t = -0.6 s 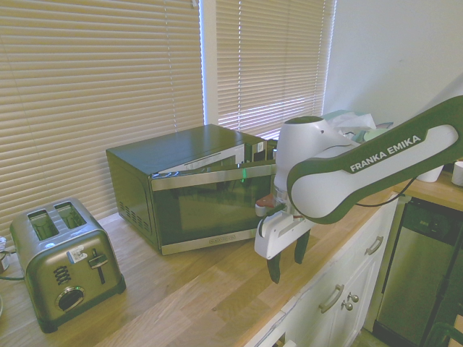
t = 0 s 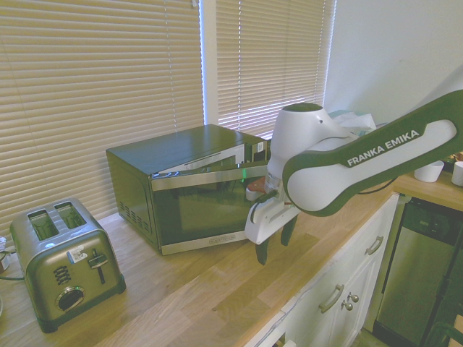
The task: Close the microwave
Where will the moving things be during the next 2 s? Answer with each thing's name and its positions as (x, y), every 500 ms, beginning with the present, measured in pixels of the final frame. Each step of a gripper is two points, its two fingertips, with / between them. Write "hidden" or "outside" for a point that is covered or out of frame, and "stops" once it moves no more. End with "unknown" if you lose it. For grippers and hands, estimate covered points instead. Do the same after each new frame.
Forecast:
microwave door: (218, 207) (218, 207) (216, 204) (209, 197) (206, 194)
gripper: (283, 243)/(263, 260) (256, 207)/(235, 221) (247, 189)/(226, 201) (233, 175)/(212, 183) (232, 174)/(211, 183)

